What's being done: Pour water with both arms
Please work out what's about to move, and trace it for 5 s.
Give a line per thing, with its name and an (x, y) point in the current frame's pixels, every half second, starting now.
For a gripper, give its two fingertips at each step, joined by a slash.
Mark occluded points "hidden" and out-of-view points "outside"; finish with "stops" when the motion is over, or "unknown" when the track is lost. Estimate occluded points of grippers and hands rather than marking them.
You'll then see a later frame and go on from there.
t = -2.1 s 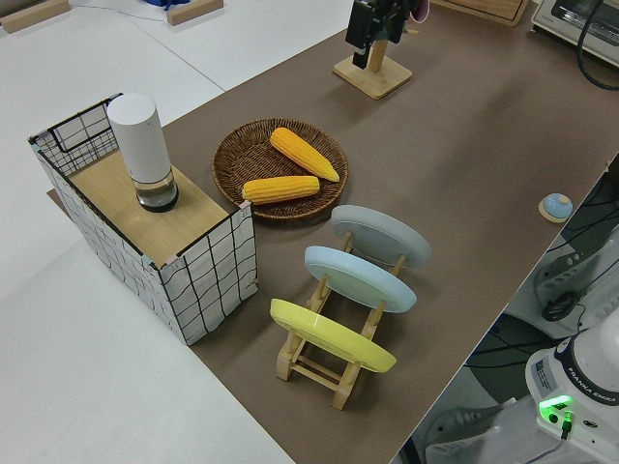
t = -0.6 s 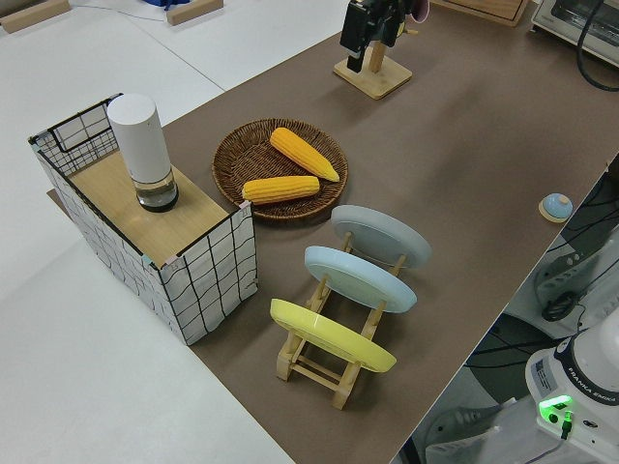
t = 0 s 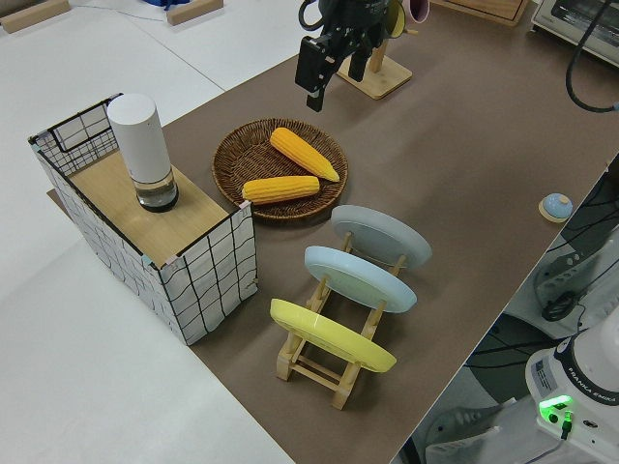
robot's left gripper: (354, 80)/(316, 107) (323, 113)/(278, 143) (295, 141)/(246, 175) (264, 155)/(211, 191) (219, 146)/(164, 186) (196, 131)/(143, 171) (191, 140)/(137, 176) (174, 137)/(122, 172) (169, 136)/(120, 170) (166, 144)/(119, 178) (160, 144)/(117, 175)
robot's right gripper: outside outside outside outside outside/(422, 5) outside/(420, 5) outside/(417, 4) outside/(416, 4) outside stops

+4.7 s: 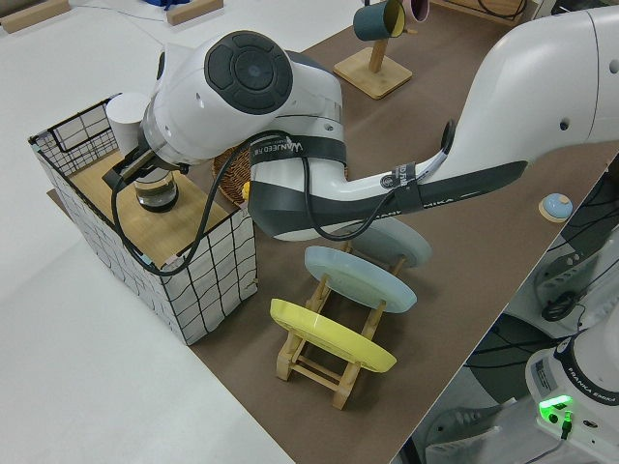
white bottle with clear base: (143, 151) (140, 151) (140, 151) (140, 151) (140, 151) (139, 152) (139, 152) (138, 153) (137, 155) (135, 147) (133, 138)
pink mug: (413, 7) (413, 6) (415, 4) (418, 2) (418, 2) (419, 1) (419, 1) (419, 0) (419, 0) (422, 0) (425, 0)
robot's left gripper: (165, 145)/(118, 179) (156, 144)/(119, 170) (153, 146)/(121, 168) (153, 146)/(121, 168) (153, 146)/(121, 168) (153, 146)/(121, 168) (152, 148)/(119, 170) (151, 150)/(118, 172) (150, 151)/(117, 173) (151, 149)/(119, 171) (147, 136)/(114, 157)

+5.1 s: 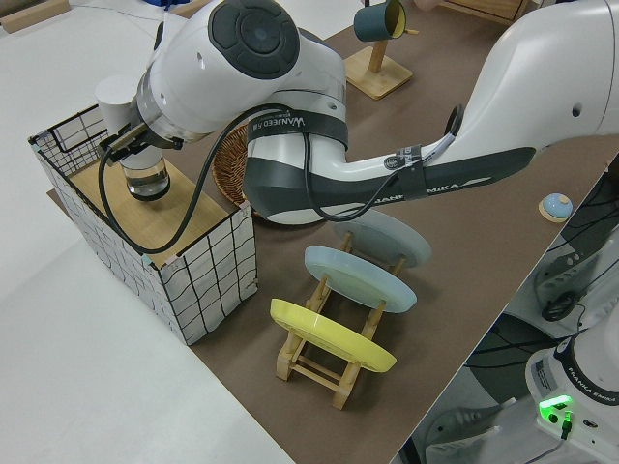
white bottle with clear base: (133, 136) (162, 101) (191, 65) (235, 57) (274, 79) (310, 112) (341, 134) (360, 123) (378, 113) (392, 107) (396, 113)
pink mug: (426, 0) (448, 1) (470, 2) hidden hidden hidden hidden hidden hidden (384, 109) (383, 116)
robot's left gripper: (147, 133)/(113, 154) (166, 99)/(131, 120) (201, 63)/(169, 83) (246, 48)/(217, 69) (306, 82)/(281, 104) (338, 123)/(316, 147) (346, 137)/(325, 160) (365, 131)/(344, 152) (379, 117)/(358, 136) (400, 105)/(381, 122) (406, 110)/(387, 128)
robot's right gripper: outside outside outside outside (495, 19)/(494, 19) (488, 36)/(487, 36) (447, 68)/(446, 68) (418, 75)/(417, 75) (403, 91)/(401, 91) (401, 103)/(400, 103) (401, 112)/(400, 112)

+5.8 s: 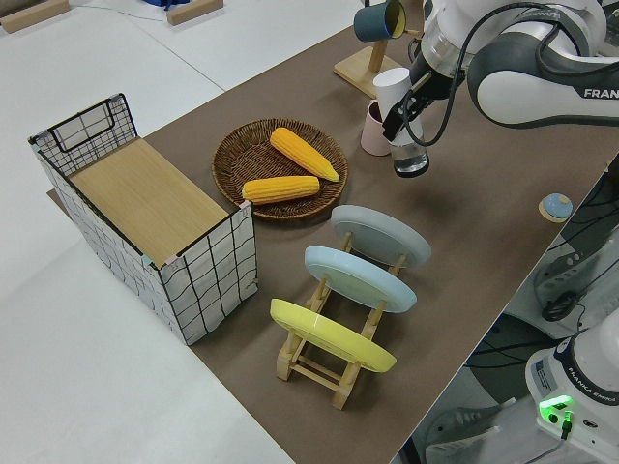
white bottle with clear base: (401, 122) (407, 123) (413, 125) (421, 124) (430, 122) (430, 124) (426, 127) (421, 130) stops
robot's left gripper: (407, 120)/(388, 138) (415, 124)/(396, 140) (420, 126)/(401, 140) (427, 122)/(408, 136) (438, 121)/(418, 134) (437, 127)/(418, 139) (432, 131)/(413, 143) (427, 126)/(408, 138) (423, 130)/(405, 142) stops
robot's right gripper: (408, 114)/(393, 114) (414, 110)/(390, 111) (422, 90)/(397, 90) (440, 40)/(421, 48) (473, 3)/(462, 16) outside outside outside outside outside outside

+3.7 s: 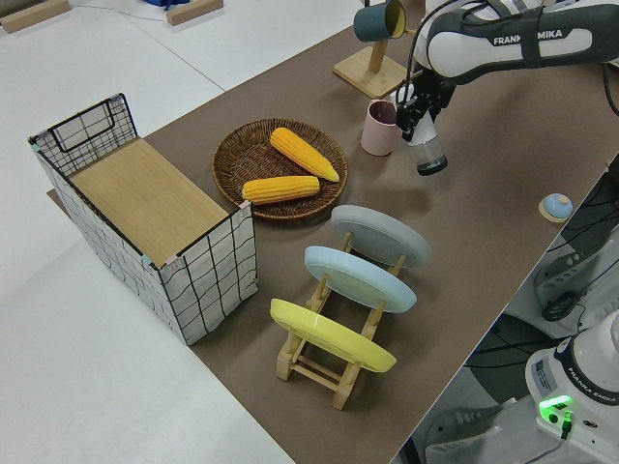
white bottle with clear base: (419, 130) (419, 131) (419, 132) (420, 132) (421, 130) (423, 129) (424, 129) (423, 130) (420, 130) (414, 127) (401, 119)
robot's left gripper: (424, 130)/(406, 141) (423, 130)/(405, 142) (424, 131)/(406, 143) (424, 131)/(405, 143) (425, 132)/(407, 143) (428, 126)/(409, 138) (429, 127)/(410, 139) (427, 126)/(409, 138) (421, 131)/(403, 144) (423, 126)/(405, 139) (409, 119)/(393, 135)

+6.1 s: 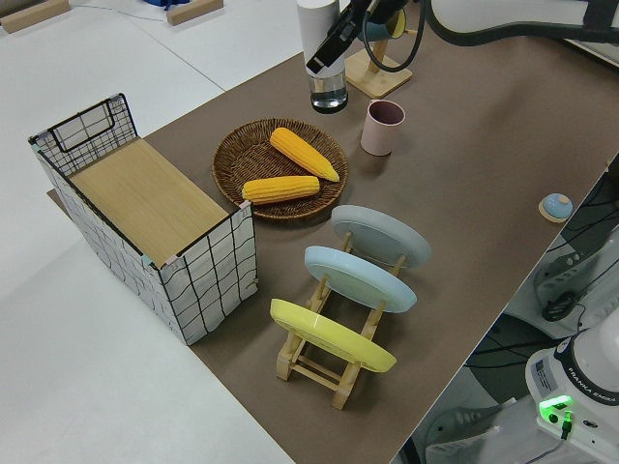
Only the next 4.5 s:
white bottle with clear base: (323, 50) (272, 43) (220, 78) (167, 117) (140, 139) (137, 147) (135, 155) stops
robot's left gripper: (327, 50)/(314, 70) (275, 43)/(257, 63) (234, 55)/(207, 79) (178, 115)/(142, 142) (153, 130)/(115, 155) (153, 141)/(116, 163) (148, 149)/(112, 171) (148, 155)/(113, 176) (154, 150)/(106, 179) (157, 155)/(105, 189)

